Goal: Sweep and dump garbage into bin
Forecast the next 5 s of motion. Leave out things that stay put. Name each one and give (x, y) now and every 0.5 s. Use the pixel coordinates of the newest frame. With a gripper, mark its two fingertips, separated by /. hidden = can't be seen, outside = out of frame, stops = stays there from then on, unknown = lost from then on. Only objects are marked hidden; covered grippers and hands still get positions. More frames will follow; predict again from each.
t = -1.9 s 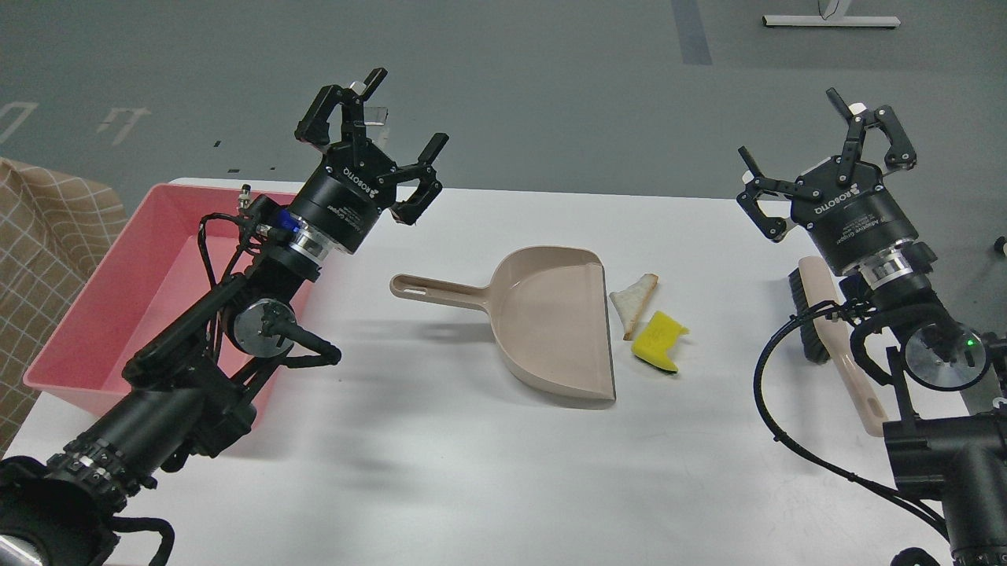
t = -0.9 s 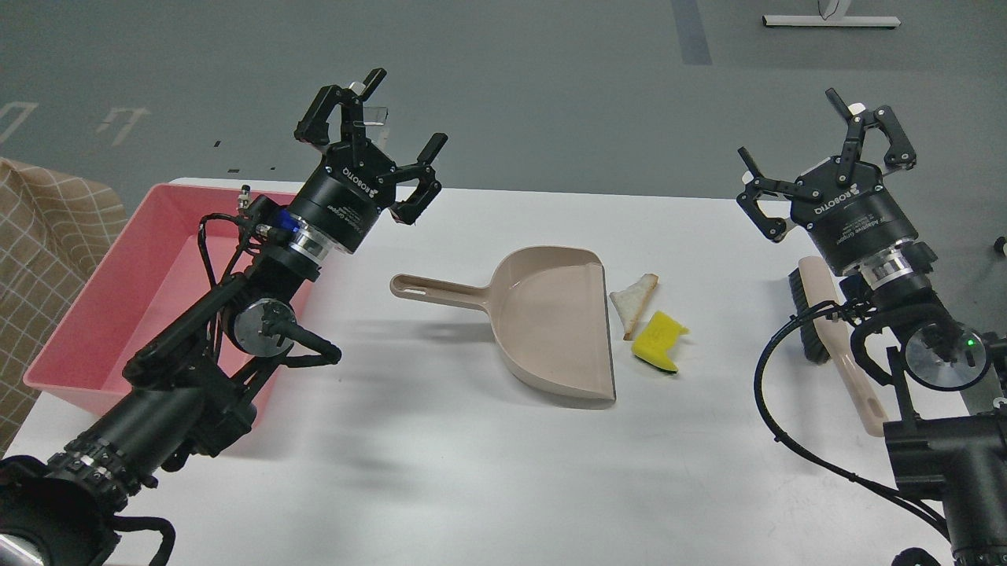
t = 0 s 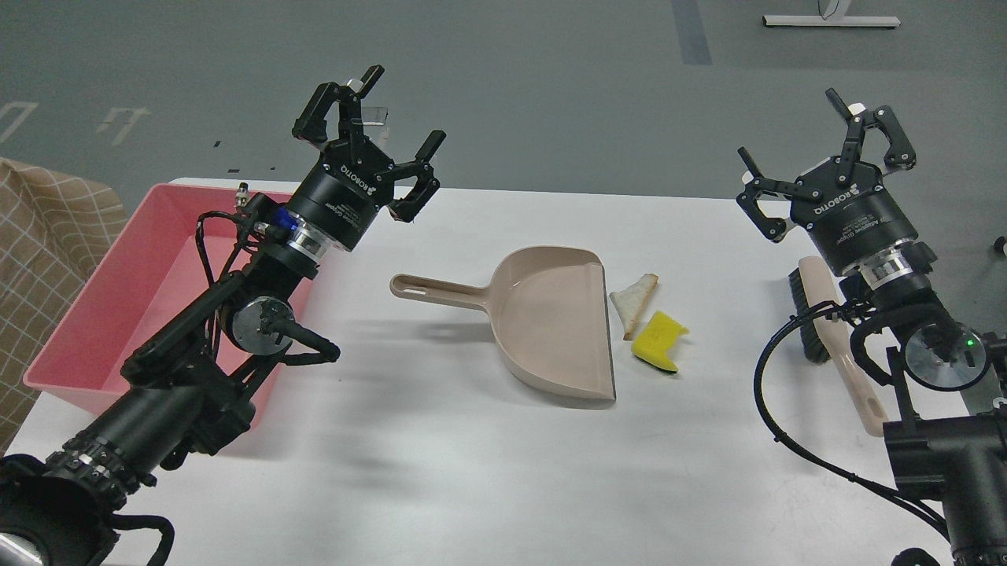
robot's left gripper: (382, 68)/(440, 127) (386, 70)/(443, 129) (397, 69)/(443, 131) (409, 66)/(431, 127) (404, 127)/(416, 182) (413, 232)/(415, 278) (411, 266)/(410, 310) (413, 286)/(404, 330) (443, 300)/(429, 342) (458, 301)/(438, 338) (454, 287)/(433, 323)

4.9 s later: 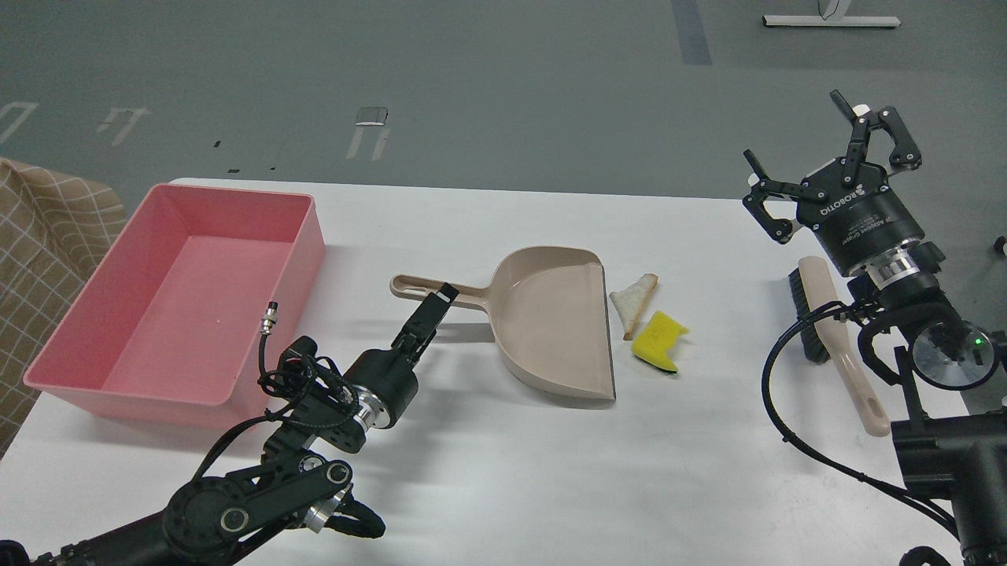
robot's left gripper: (456, 288)/(435, 324) (450, 280)/(428, 316) (447, 271)/(424, 306) (454, 267)/(434, 296) (451, 264)/(436, 287) (450, 265)/(442, 277) (446, 268)/(446, 268) (447, 259)/(447, 259) stops
robot's right gripper: (836, 94)/(755, 147) (836, 94)/(755, 146) (836, 93)/(755, 146) (837, 92)/(756, 145) (837, 92)/(756, 144) (837, 92)/(756, 144) (836, 92)/(755, 145) (839, 86)/(757, 138) (813, 97)/(748, 163) (844, 118)/(791, 189) (806, 162)/(789, 231)

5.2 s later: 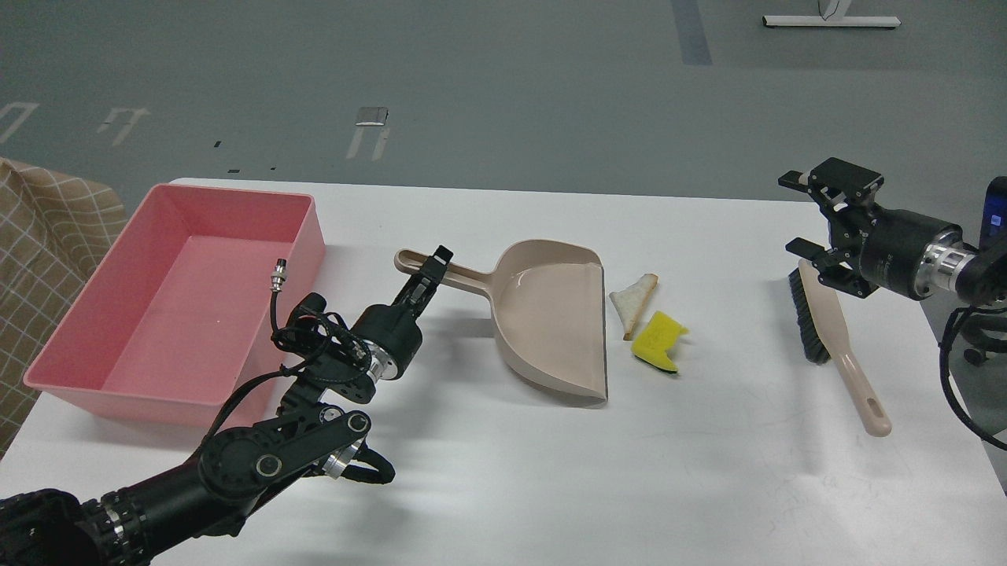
robot's right gripper: (786, 176)/(789, 239) (759, 216)/(799, 256) (812, 244)/(872, 266) (847, 291)/(916, 304) (840, 335)/(908, 345) (838, 354)/(904, 362) (821, 365)/(880, 371) (826, 381)/(878, 386) (828, 383)/(874, 388) (832, 384)/(865, 387) (840, 385)/(855, 387)

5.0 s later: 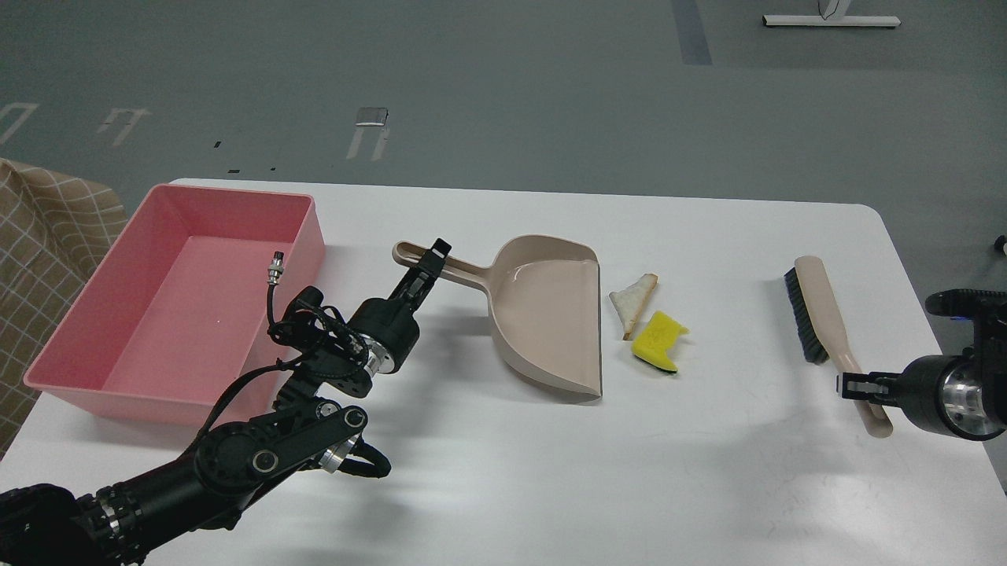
triangular bread slice: (634, 303) (634, 303) (634, 303) (634, 303) (628, 302) (613, 298) (567, 287) (555, 283) (549, 283) stops
yellow and green sponge: (659, 341) (659, 341) (659, 341) (659, 341) (646, 341) (626, 341) (586, 334) (572, 328) (580, 316) (585, 314) (584, 308)
beige hand brush: (829, 335) (818, 318) (789, 330) (759, 340) (716, 341) (668, 342) (633, 323) (621, 300) (622, 274) (641, 240) (669, 209)
robot's right gripper: (841, 386)/(853, 387) (836, 370)/(836, 370) (802, 369)/(802, 369) (778, 390)/(778, 390) (734, 395)/(734, 395) (688, 395)/(688, 395) (621, 390)/(621, 390) (618, 360)/(618, 360) (634, 332)/(634, 332) (650, 289)/(650, 289) (675, 268)/(675, 268)

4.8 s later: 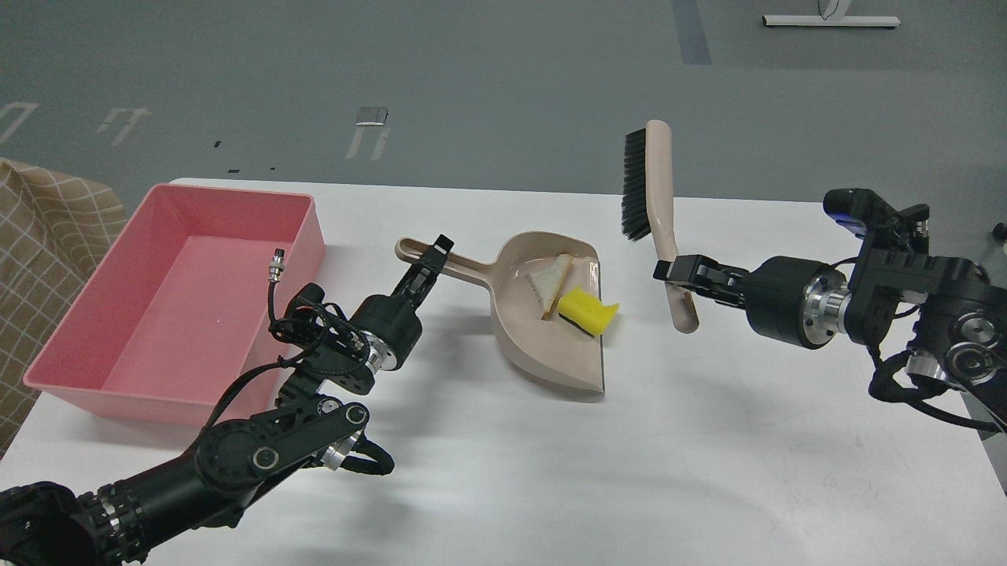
beige dustpan: (532, 302) (526, 294) (522, 271) (509, 232) (485, 194) (444, 171) (404, 148) (368, 142) (308, 145) (270, 145) (225, 167)
triangular bread slice: (549, 283) (541, 274) (533, 253) (521, 215) (496, 178) (457, 155) (418, 132) (386, 127) (332, 129) (297, 127) (254, 150)
yellow and green sponge: (585, 313) (581, 300) (579, 272) (563, 228) (537, 186) (496, 161) (456, 137) (424, 133) (370, 138) (333, 135) (294, 163)
beige hand brush: (658, 214) (687, 201) (716, 189) (743, 193) (759, 195) (762, 197) (764, 199) (766, 202) (768, 209) stops
robot's left gripper: (448, 243)/(448, 243) (439, 241)/(439, 241) (425, 231)/(425, 231) (410, 204)/(410, 204) (380, 174)/(380, 174) (341, 145)/(341, 145) (291, 129)/(291, 129) (250, 114)/(250, 114) (189, 114)/(189, 114) (137, 116)/(137, 116) (99, 112)/(99, 112)
robot's right gripper: (663, 274)/(663, 274) (689, 262)/(689, 262) (718, 249)/(718, 249) (756, 246)/(756, 246) (759, 253)/(759, 253) (763, 255)/(763, 255) (765, 257)/(765, 257) (766, 258)/(766, 258) (767, 264)/(767, 264) stops

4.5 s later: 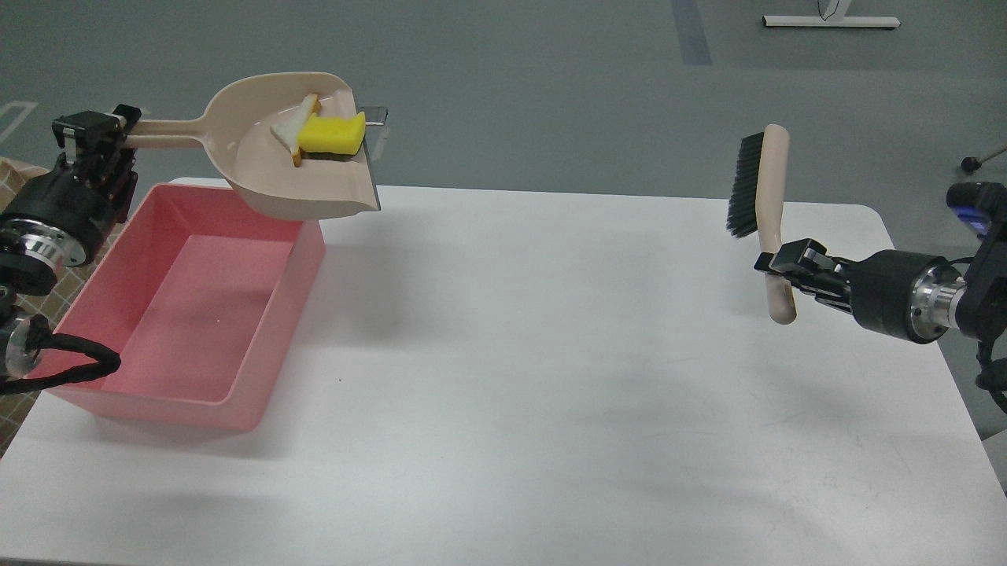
beige dustpan: (269, 145) (224, 167) (179, 189) (133, 209) (96, 214) (83, 215) (80, 203) (79, 190) (106, 138) (229, 114) (376, 167)
triangular bread slice: (296, 127) (253, 150) (211, 173) (169, 195) (134, 201) (125, 204) (149, 206) (221, 253) (247, 272) stops
yellow and green sponge: (332, 135) (293, 164) (254, 193) (216, 215) (264, 279) (269, 271) stops
robot's left gripper: (136, 115)/(136, 115) (98, 111)/(98, 111) (41, 124)/(41, 124) outside outside outside outside outside outside (63, 3)/(63, 3) (228, 70)/(228, 70)

